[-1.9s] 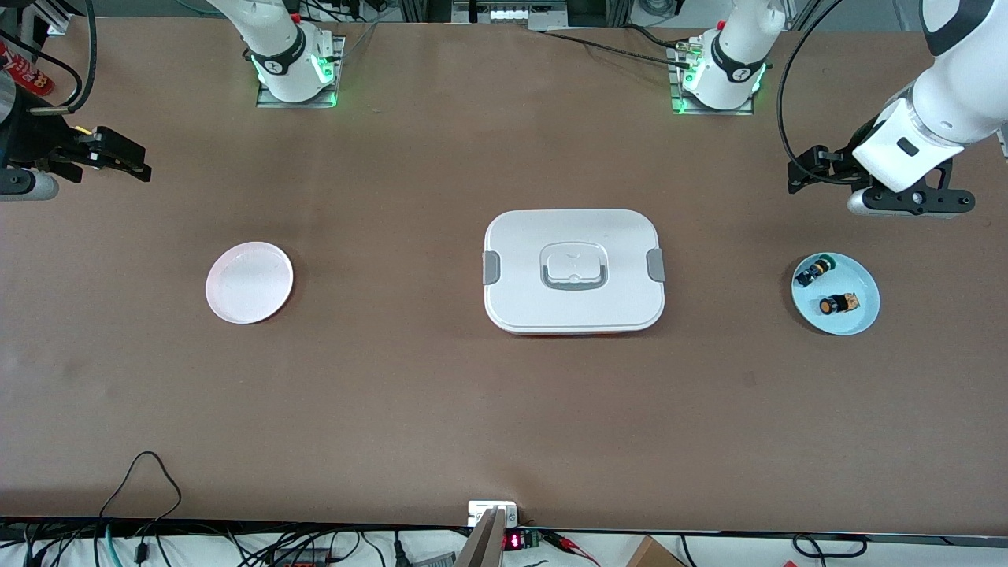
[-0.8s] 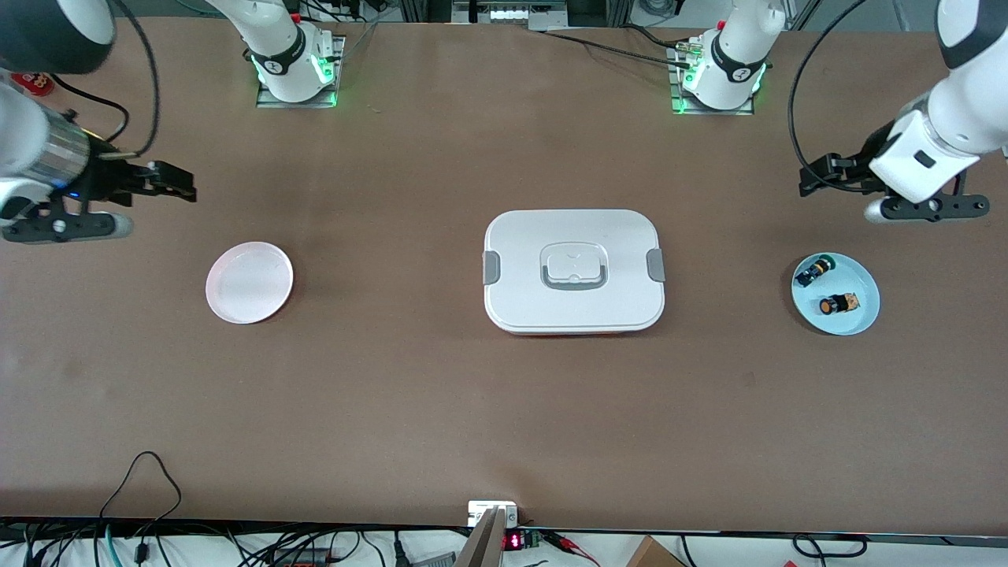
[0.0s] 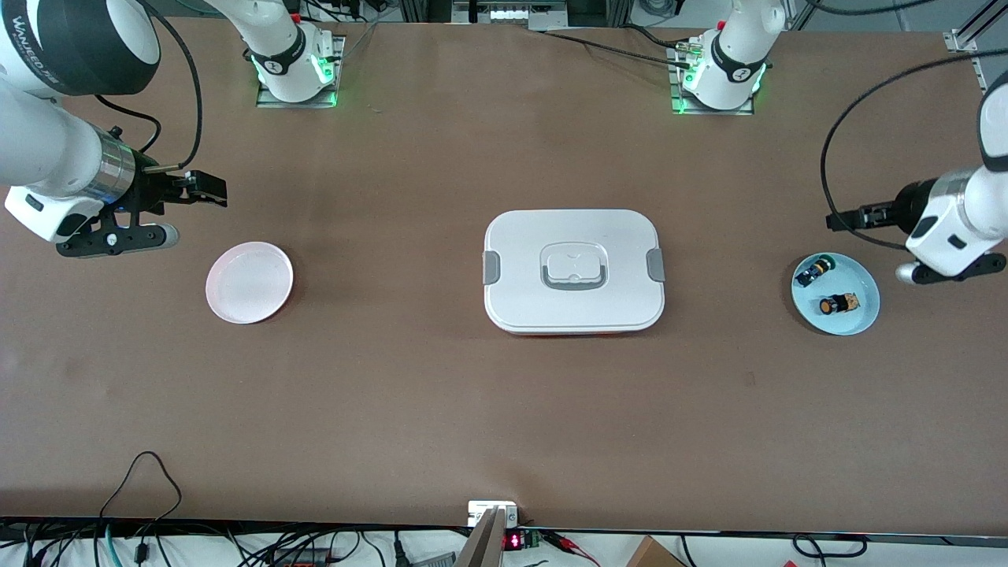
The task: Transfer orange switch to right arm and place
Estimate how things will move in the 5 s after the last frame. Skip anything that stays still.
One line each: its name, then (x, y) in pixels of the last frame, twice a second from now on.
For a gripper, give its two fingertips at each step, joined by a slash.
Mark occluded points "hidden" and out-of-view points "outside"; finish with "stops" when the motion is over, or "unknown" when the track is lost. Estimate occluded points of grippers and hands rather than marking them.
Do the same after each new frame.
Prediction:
orange and black switch: (839, 302) (839, 302) (839, 302) (839, 302) (839, 302) (838, 302) (837, 302) (839, 302) (841, 274) (766, 245) (683, 219)
robot's left gripper: (829, 222)/(880, 213) (840, 286)/(888, 280) (851, 317)/(895, 315) (842, 314)/(882, 311) (835, 312)/(875, 310) (824, 306)/(862, 302) (817, 304)/(845, 301) (825, 304)/(854, 303) (838, 273)/(871, 279) (752, 243)/(772, 258) (668, 187)/(676, 215)
robot's right gripper: (162, 209)/(219, 202) (160, 210)/(217, 204) (160, 222)/(218, 216) (164, 217)/(220, 213) (158, 214)/(215, 215) (155, 215)/(213, 216) (157, 215)/(215, 215) (164, 216)/(222, 215) (188, 194)/(243, 189) (253, 154)/(288, 135) (320, 151)/(331, 126)

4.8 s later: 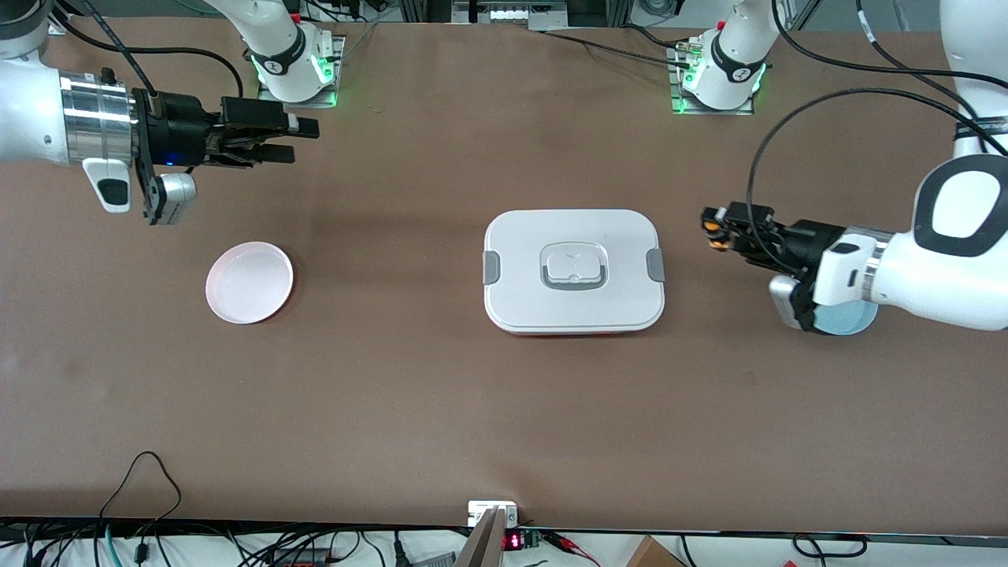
orange and black switch: (717, 228) (633, 205) (549, 181) (502, 168) (468, 160) (441, 153) stops
robot's left gripper: (702, 214)/(715, 237) (617, 159)/(618, 197) (535, 149)/(527, 199) (442, 134)/(441, 188) (428, 127)/(428, 181) (428, 127)/(428, 181) (428, 127)/(428, 181) (428, 127)/(428, 181) (429, 129)/(430, 183) (430, 130)/(431, 184) (435, 121)/(435, 191)
robot's right gripper: (293, 155)/(316, 131) (351, 155)/(352, 137) (366, 154)/(358, 157) (394, 160)/(388, 174) (419, 161)/(415, 176) (429, 152)/(426, 172) (433, 151)/(431, 169) (434, 155)/(433, 172) (440, 163)/(439, 173) (441, 165)/(440, 173) (447, 161)/(447, 168)

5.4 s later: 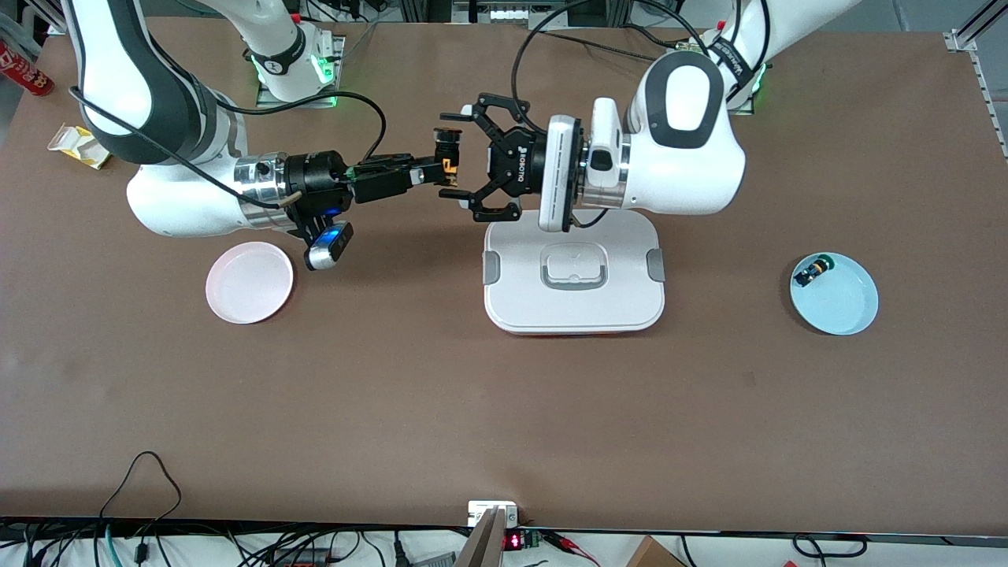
orange and black switch: (447, 156) (428, 161) (397, 162) (367, 168) (316, 186) (283, 208) hidden hidden hidden hidden (255, 279)
robot's left gripper: (441, 119)/(439, 190) (526, 109)/(508, 181) (629, 94)/(604, 161) (681, 108)/(683, 165) (705, 168)/(743, 208) (730, 204)/(786, 236) (776, 250)/(837, 263) (803, 233)/(866, 238) (806, 214)/(867, 218) (811, 205)/(873, 208) (813, 204)/(875, 207)
robot's right gripper: (444, 163)/(443, 170) (424, 168)/(423, 174) (390, 173)/(392, 173) (368, 178)/(376, 169) (314, 204)/(324, 190) (273, 240)/(283, 224) (239, 273)/(247, 256) (232, 287)/(237, 269) (244, 291)/(247, 274) (253, 286)/(254, 269) (239, 305)/(247, 268)

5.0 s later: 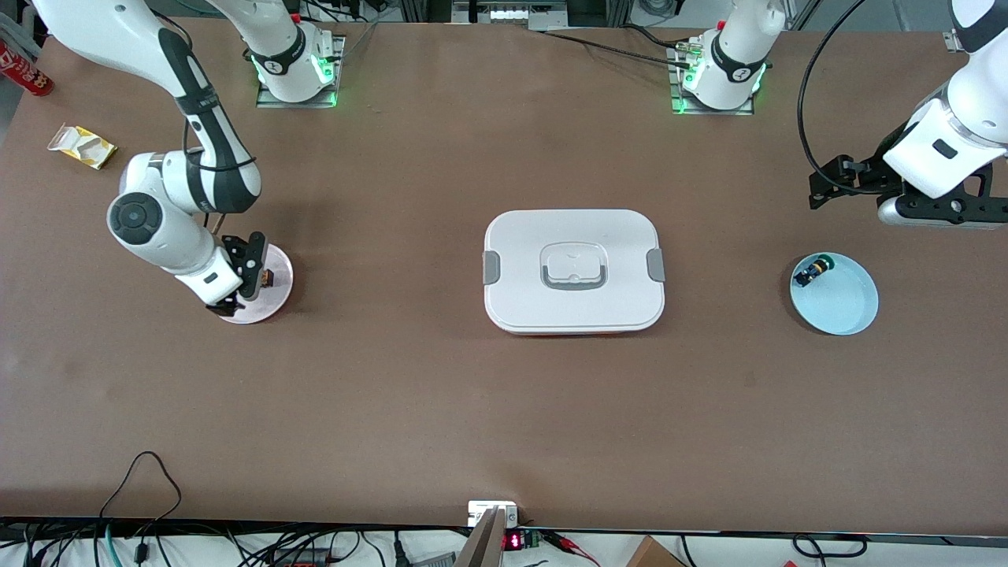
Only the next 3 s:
robot's left gripper: (813, 204)/(875, 207) (835, 211)/(898, 212) stops
robot's right gripper: (237, 307)/(245, 268) (206, 316)/(229, 274) (208, 284)/(248, 256) (198, 235)/(247, 224) (131, 228)/(191, 218) (102, 227)/(165, 225) (95, 199)/(157, 198)

